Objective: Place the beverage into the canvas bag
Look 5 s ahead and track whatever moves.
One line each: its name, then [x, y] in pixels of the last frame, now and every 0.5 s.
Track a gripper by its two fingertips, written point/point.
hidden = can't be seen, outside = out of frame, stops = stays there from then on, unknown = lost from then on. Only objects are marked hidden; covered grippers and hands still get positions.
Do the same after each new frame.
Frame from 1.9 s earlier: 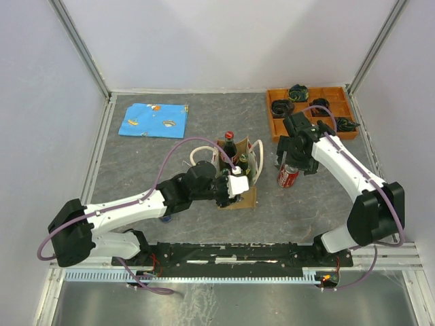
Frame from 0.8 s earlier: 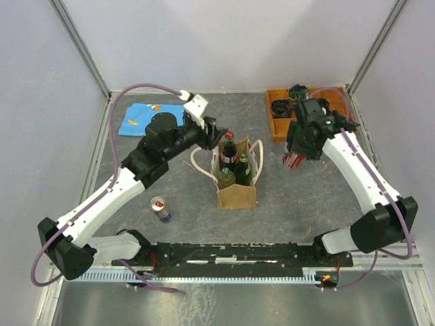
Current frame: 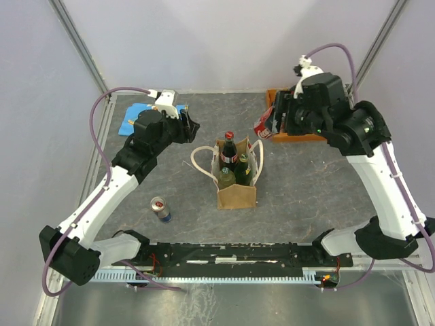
red cola can: [267, 124] [248, 155] [247, 168] [247, 176] hidden hidden hidden hidden [244, 187] stops
robot's left gripper: [186, 122]/[198, 124] [181, 125]/[193, 126] [181, 126]/[193, 127] [181, 128]/[193, 129] [181, 131]/[193, 133] [180, 132]/[192, 133] [176, 135]/[189, 137] [167, 150]/[180, 156] [160, 184]/[170, 196] [152, 199]/[162, 213] [152, 199]/[162, 213]
robot's right gripper: [267, 123]/[287, 123] [244, 153]/[265, 147] [240, 163]/[259, 158] [238, 171]/[257, 167] [240, 182]/[257, 178] [239, 188]/[256, 185] [234, 183]/[256, 179] [238, 171]/[262, 168] [251, 167]/[277, 165] [253, 170]/[279, 169] [254, 171]/[280, 170]

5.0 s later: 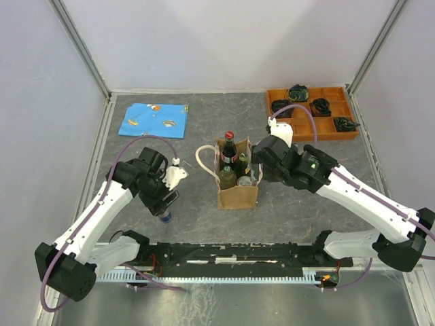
blue and silver can: [162, 210] [162, 209] [169, 164] [191, 165] [212, 166] [234, 167] [234, 174] [234, 180] [230, 184] [228, 186] hidden
robot's left gripper: [153, 198]/[163, 212] [155, 199]/[163, 210] [159, 156]/[170, 166] [187, 110]/[199, 119] [222, 141]/[230, 154] [229, 153]/[236, 166] [231, 159]/[238, 172] [228, 166]/[232, 181] [222, 172]/[224, 187] [223, 172]/[223, 187] [226, 175]/[226, 190]
robot's right gripper: [255, 171]/[280, 170] [257, 174]/[283, 173] [258, 174]/[283, 173] [264, 174]/[290, 174] [269, 175]/[295, 176] [277, 176]/[303, 178] [282, 179]/[308, 182] [283, 180]/[309, 183] [285, 181]/[311, 184] [289, 183]/[315, 188] [292, 185]/[318, 189]

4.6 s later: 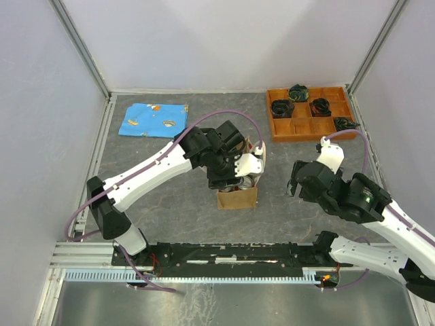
robot's left gripper: [223, 173]/[223, 187] [226, 176]/[227, 190] [227, 179]/[228, 193] [227, 181]/[228, 195] [227, 179]/[229, 196] [230, 177]/[233, 192] [232, 177]/[234, 188] [230, 180]/[232, 191] [233, 181]/[235, 192] [239, 186]/[239, 186] [232, 183]/[235, 192]
robot's right gripper: [289, 184]/[315, 188] [294, 185]/[320, 190] [296, 187]/[322, 192] [298, 188]/[323, 193] [297, 189]/[323, 194] stops

